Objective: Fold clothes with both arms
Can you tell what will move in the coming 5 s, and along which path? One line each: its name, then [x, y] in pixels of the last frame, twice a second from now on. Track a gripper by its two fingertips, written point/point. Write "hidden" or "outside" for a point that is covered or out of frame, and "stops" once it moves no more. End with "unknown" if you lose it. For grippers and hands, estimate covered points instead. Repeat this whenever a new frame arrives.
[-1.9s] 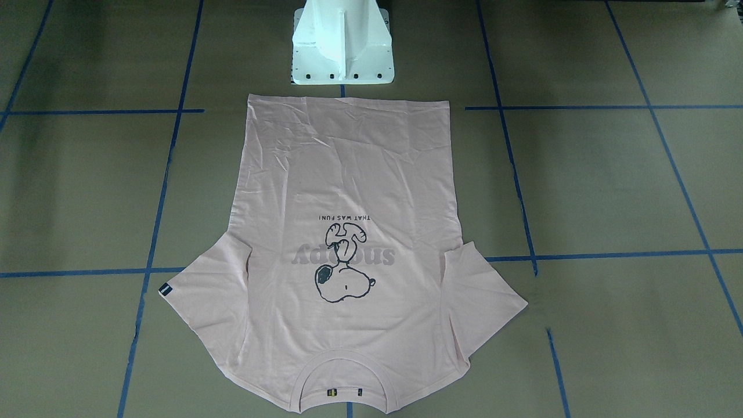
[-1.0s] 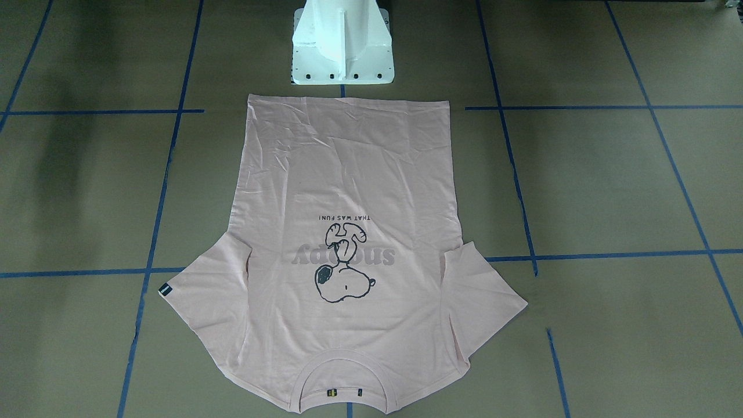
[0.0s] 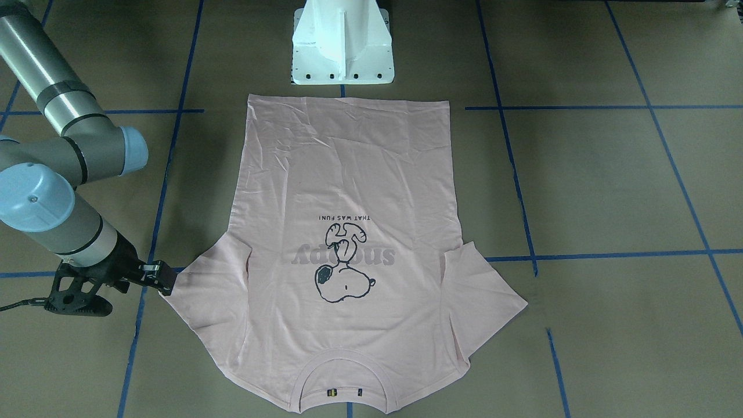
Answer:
robot's left gripper: outside outside outside outside outside outside outside [730, 187]/[693, 170] [612, 231]/[572, 218] [571, 285]/[531, 278] [554, 303]/[519, 299]
robot's right gripper: [170, 292]/[128, 290] [177, 293]/[142, 291] [180, 295]/[150, 293] [171, 299]/[162, 299] [176, 300]/[175, 300] [242, 303]/[241, 302] [270, 314]/[268, 313] [277, 311]/[247, 309] [238, 269]/[194, 269] [196, 230]/[154, 232] [192, 225]/[150, 227]

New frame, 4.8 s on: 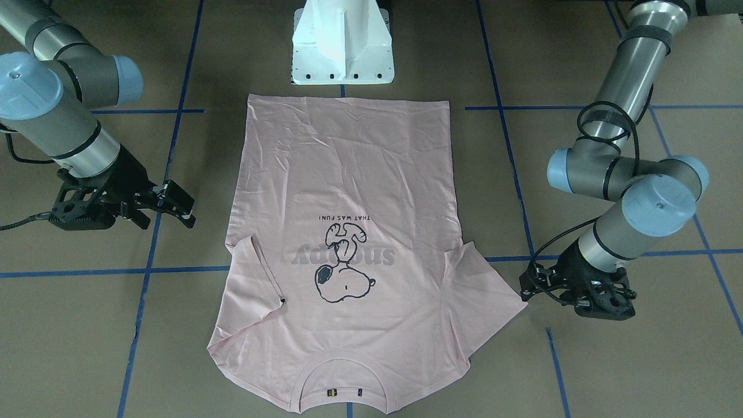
robot's left gripper: [561, 302]/[523, 298] [545, 304]/[514, 300] [540, 308]/[513, 305] [526, 307]/[516, 306] [499, 306]/[498, 306] [444, 296]/[444, 296] [432, 310]/[432, 310] [428, 316]/[428, 316] [428, 308]/[415, 310] [437, 260]/[420, 260] [452, 233]/[435, 232]
robot's right gripper: [192, 225]/[150, 227] [191, 226]/[150, 227] [191, 227]/[149, 229] [192, 227]/[151, 229] [196, 227]/[154, 228] [199, 228]/[157, 230] [199, 230]/[158, 231] [199, 230]/[158, 231] [216, 228]/[174, 230] [276, 202]/[238, 200] [309, 126]/[278, 120]

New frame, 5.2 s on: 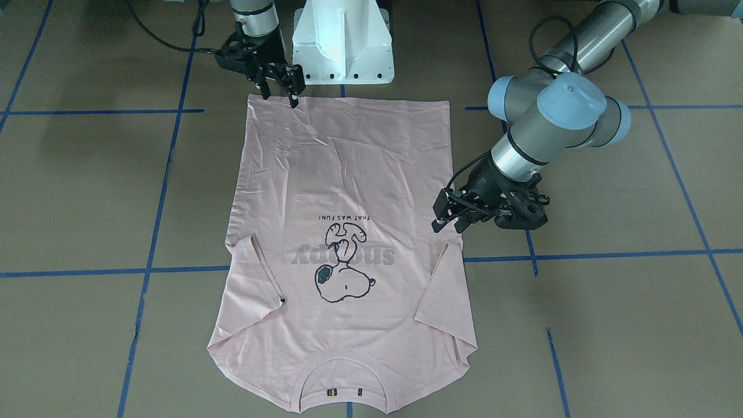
robot's left gripper: [454, 232]/[435, 231] [460, 229]/[429, 228] [460, 230]/[429, 228] [461, 231]/[430, 229] [462, 231]/[431, 229] [462, 231]/[431, 229] [461, 231]/[430, 230] [455, 224]/[425, 223] [428, 146]/[401, 148] [445, 102]/[422, 108] [450, 97]/[427, 104]
robot's right gripper: [295, 108]/[269, 100] [265, 103]/[241, 93] [265, 104]/[241, 93] [265, 101]/[244, 92] [263, 102]/[244, 93] [263, 103]/[244, 95] [258, 103]/[248, 98] [255, 98]/[255, 98] stops

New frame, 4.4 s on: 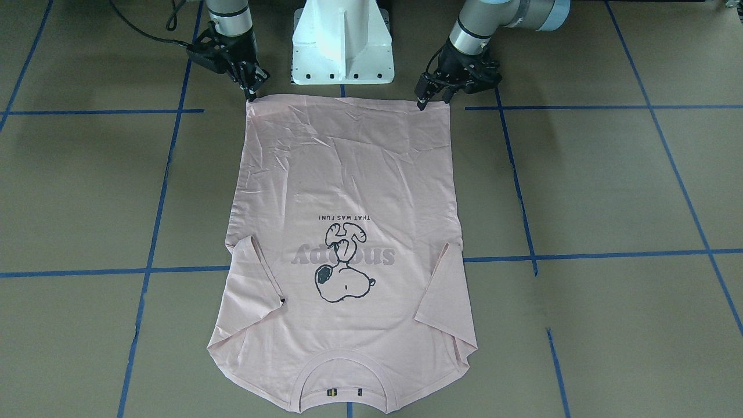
pink Snoopy T-shirt: [345, 257] [345, 257] [345, 257] [345, 257] [345, 257] [345, 243] [345, 227] [347, 252] [349, 275] [349, 284] [348, 287]
robot's left gripper: [443, 105]/[419, 110] [449, 97]/[427, 104] [449, 99]/[429, 105] [450, 101]/[433, 107] [442, 104]/[441, 104] [435, 85]/[435, 85] [436, 62]/[436, 62] [452, 141]/[452, 141] [475, 215]/[475, 215] [486, 274]/[485, 274] [489, 305]/[489, 305]
robot's right gripper: [253, 101]/[252, 101] [252, 102]/[252, 101] [252, 101]/[252, 101] [253, 101]/[252, 101] [253, 101]/[252, 101] [249, 89]/[249, 89] [230, 74]/[229, 74] [246, 157]/[245, 157] [226, 250]/[226, 249] [229, 323]/[228, 323] [231, 339]/[230, 339]

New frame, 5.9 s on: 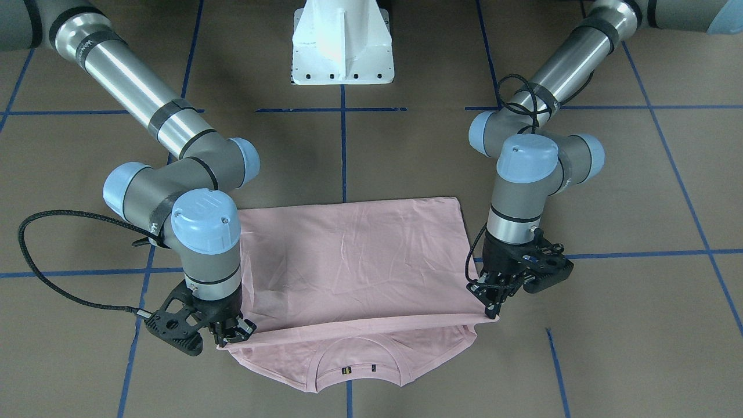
pink Snoopy T-shirt: [349, 290] [350, 290] [351, 290] [352, 290] [352, 290] [351, 289] [322, 247] [293, 205] [278, 181] [275, 173] [274, 170]
robot's left gripper: [491, 317]/[490, 317] [489, 317]/[485, 319] [479, 310]/[467, 313] [475, 302]/[461, 306] [473, 300]/[460, 304] [473, 300]/[460, 304] [470, 300]/[457, 304] [454, 282]/[441, 285] [432, 240]/[420, 242] [419, 193]/[404, 197] [412, 163]/[391, 170]
robot's right gripper: [224, 344]/[223, 343] [244, 344]/[220, 332] [250, 296]/[224, 285] [251, 242]/[226, 231] [248, 233]/[224, 222] [243, 226]/[234, 222] [231, 199]/[231, 199] [226, 111]/[226, 111] [238, 45]/[228, 44] [235, 70]/[203, 63] [230, 121]/[199, 113]

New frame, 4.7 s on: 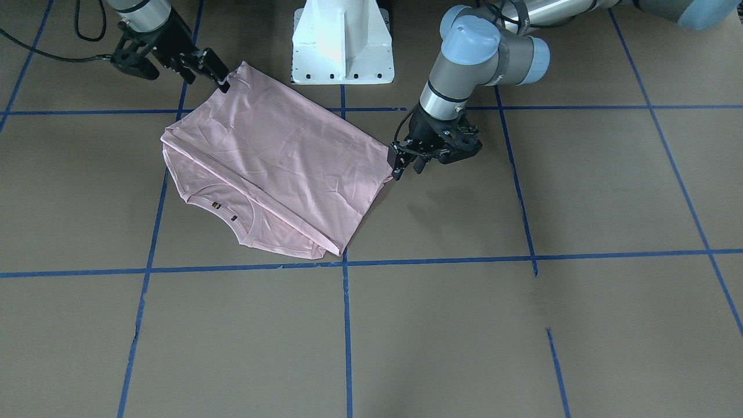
pink Snoopy T-shirt: [274, 170] [275, 170] [275, 170] [275, 170] [278, 173] [303, 198] [327, 223] [350, 246] stops
robot's left gripper: [415, 174]/[396, 180] [411, 161]/[391, 168] [409, 158]/[389, 165] [406, 160]/[392, 165] [399, 163]/[397, 164] [417, 179]/[416, 179] [437, 262]/[437, 263] [436, 333]/[435, 333] [447, 329]/[437, 331] [472, 283]/[437, 286] [475, 267]/[438, 271]
robot's right gripper: [227, 91]/[195, 84] [229, 130]/[198, 121] [222, 137]/[191, 127] [220, 138]/[190, 128] [220, 137]/[189, 128] [219, 137]/[188, 128] [221, 132]/[190, 124] [248, 132]/[217, 127] [296, 136]/[262, 132] [322, 148]/[292, 138] [319, 159]/[292, 147]

